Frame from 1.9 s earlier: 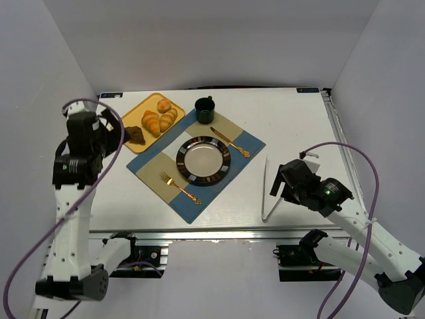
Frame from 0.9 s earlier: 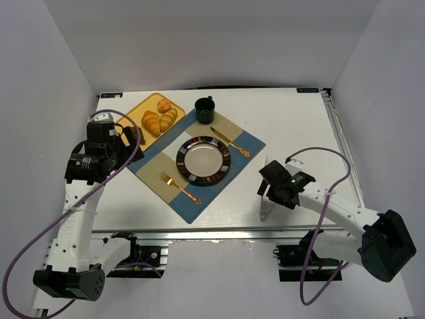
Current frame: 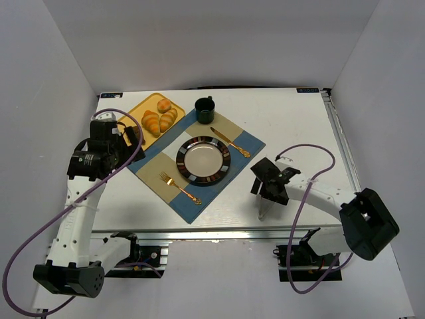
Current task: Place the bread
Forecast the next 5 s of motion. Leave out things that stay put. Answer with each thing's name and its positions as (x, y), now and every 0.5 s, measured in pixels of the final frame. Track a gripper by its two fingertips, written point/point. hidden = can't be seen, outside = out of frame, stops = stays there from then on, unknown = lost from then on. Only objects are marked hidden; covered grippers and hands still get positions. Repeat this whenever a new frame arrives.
metal tongs: (271, 187) (270, 187) (264, 164) (222, 133) (173, 119) (165, 125) (164, 132) (163, 119) (206, 134) (223, 171) (230, 175)
large orange croissant: (151, 123) (151, 123) (151, 123) (151, 123) (151, 123) (150, 123) (149, 121) (146, 100) (186, 109) (206, 152) (213, 158)
robot's left gripper: (117, 162)/(141, 152) (117, 162)/(141, 153) (117, 162)/(141, 153) (110, 155)/(135, 145) (104, 145)/(130, 135) (106, 146)/(132, 136) (105, 150)/(132, 140) (100, 150)/(127, 139) (95, 149)/(122, 138) (105, 149)/(131, 139) (106, 148)/(133, 139)
robot's right gripper: (258, 192)/(278, 199) (260, 194)/(278, 201) (263, 180)/(276, 185) (219, 135)/(233, 135) (172, 128)/(182, 126) (164, 135)/(172, 133) (169, 143)/(169, 143) (164, 130)/(166, 130) (208, 137)/(211, 137) (226, 183)/(228, 183) (230, 183)/(233, 183)

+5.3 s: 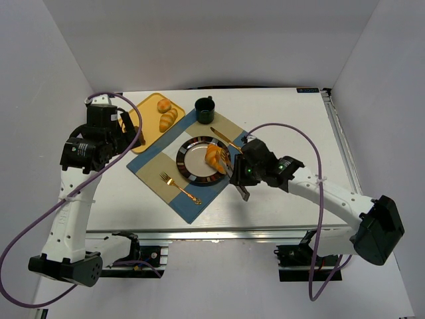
metal tongs: (234, 175) (226, 155) (189, 137) (159, 142) (157, 144) (157, 147) (155, 147) (152, 146) (171, 143) (194, 146) (215, 167)
dark brown pastry: (135, 136) (135, 136) (135, 136) (135, 136) (135, 136) (135, 136) (135, 135) (135, 135) (151, 129) (172, 130) (198, 153)
robot's left gripper: (107, 148)/(133, 139) (107, 148)/(133, 138) (97, 134)/(124, 123) (101, 138)/(128, 128) (101, 140)/(128, 130) (100, 145)/(128, 135) (100, 147)/(128, 138) (98, 147)/(126, 138) (94, 144)/(122, 133) (93, 138)/(121, 126) (98, 138)/(126, 127)
robot's right gripper: (231, 181)/(238, 181) (230, 166)/(240, 165) (181, 139)/(192, 137) (161, 152)/(170, 149) (154, 151)/(164, 148) (156, 155)/(165, 150) (157, 157)/(163, 154) (154, 155)/(160, 153) (153, 135)/(159, 133) (200, 154)/(206, 152) (217, 177)/(224, 175)

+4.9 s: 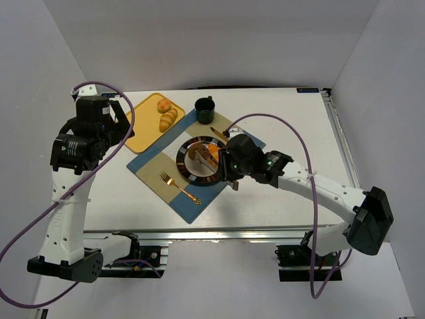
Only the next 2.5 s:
metal tongs: (215, 167) (216, 169) (223, 167) (247, 166) (278, 176) (267, 182)
dark brown pastry: (198, 152) (199, 154) (201, 162) stops
robot's left gripper: (98, 139)/(125, 128) (101, 141)/(127, 130) (100, 143)/(127, 131) (102, 141)/(129, 129) (105, 140)/(132, 129) (106, 140)/(133, 129)
robot's right gripper: (217, 175)/(223, 174) (217, 177)/(224, 175) (217, 177)/(228, 175) (253, 162)/(265, 165) (271, 180)/(281, 186) (258, 179)/(276, 188)

